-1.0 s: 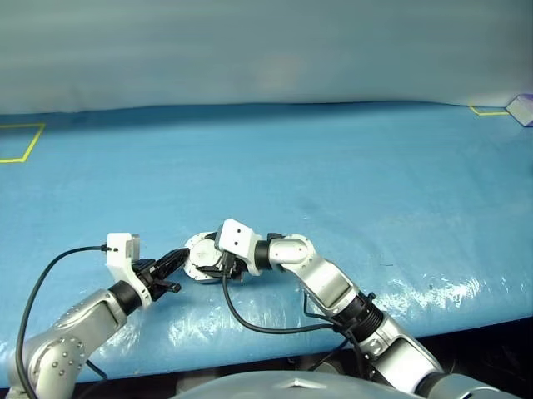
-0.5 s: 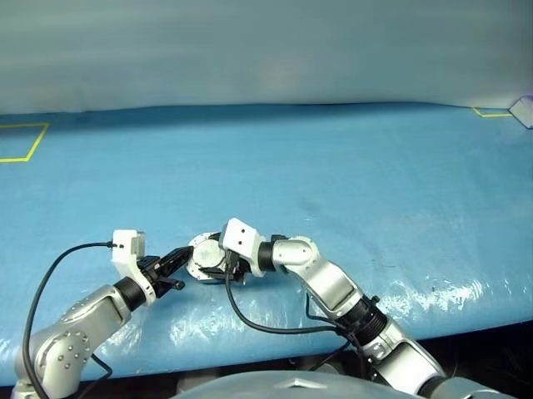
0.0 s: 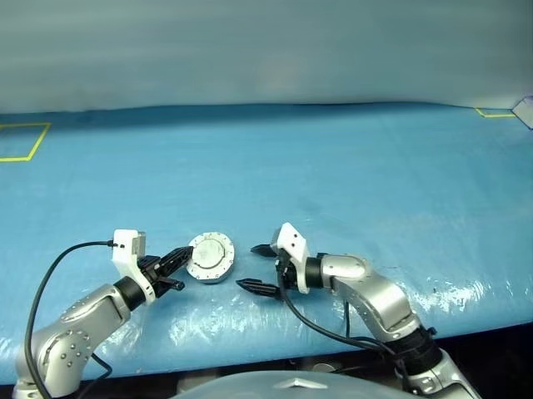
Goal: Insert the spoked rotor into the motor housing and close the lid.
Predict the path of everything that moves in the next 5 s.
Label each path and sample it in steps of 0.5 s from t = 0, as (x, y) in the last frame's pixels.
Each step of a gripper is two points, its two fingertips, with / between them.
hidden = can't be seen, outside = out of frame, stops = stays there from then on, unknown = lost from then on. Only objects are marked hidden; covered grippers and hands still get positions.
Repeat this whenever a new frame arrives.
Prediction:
round silver lid: (210, 254) (210, 255) (210, 256) (207, 257) (207, 257) (204, 259) (218, 247) (245, 209) (250, 188) (228, 198) (214, 204)
silver motor housing: (211, 259) (210, 259) (210, 259) (208, 260) (208, 260) (205, 261) (219, 250) (246, 213) (250, 192) (229, 202) (215, 208)
left gripper: (193, 247)/(190, 254) (193, 248)/(190, 254) (192, 249)/(189, 255) (192, 249)/(188, 255) (191, 249)/(187, 255) (189, 248)/(186, 256) (173, 222)/(171, 231) (182, 207)/(182, 220) (197, 202)/(200, 219) (208, 198)/(212, 221) (215, 196)/(218, 220)
right gripper: (250, 249)/(236, 282) (237, 252)/(234, 271) (225, 257)/(232, 264) (219, 260)/(227, 267) (219, 263)/(227, 269) (218, 264)/(226, 270) (234, 247)/(240, 256) (261, 210)/(265, 221) (267, 191)/(270, 202) (247, 199)/(251, 211) (238, 207)/(243, 218)

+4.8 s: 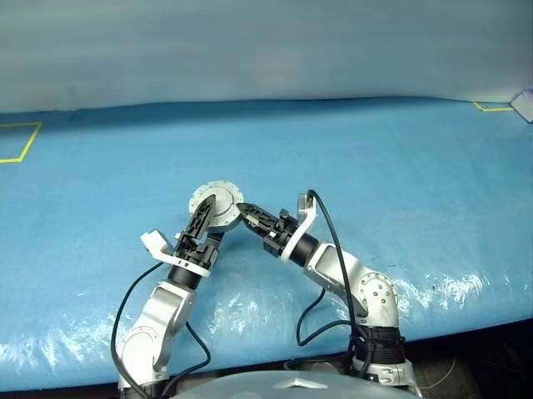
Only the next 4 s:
round silver lid: (216, 203) (212, 206) (200, 194) (192, 167) (194, 160) (184, 165) (187, 164) stops
silver motor housing: (217, 207) (212, 211) (201, 198) (192, 171) (195, 164) (185, 170) (188, 169) stops
left gripper: (215, 195)/(219, 219) (214, 198)/(217, 220) (205, 186)/(207, 203) (197, 159)/(198, 172) (199, 154)/(197, 166) (181, 172)/(181, 186) (173, 195)/(188, 207) (165, 218)/(195, 227) (162, 229)/(197, 235)
right gripper: (236, 204)/(241, 215) (241, 211)/(246, 221) (265, 216)/(256, 224) (298, 219)/(269, 229) (301, 224)/(271, 238) (299, 223)/(269, 239) (305, 219)/(275, 234) (312, 215)/(280, 230) (310, 214)/(278, 229)

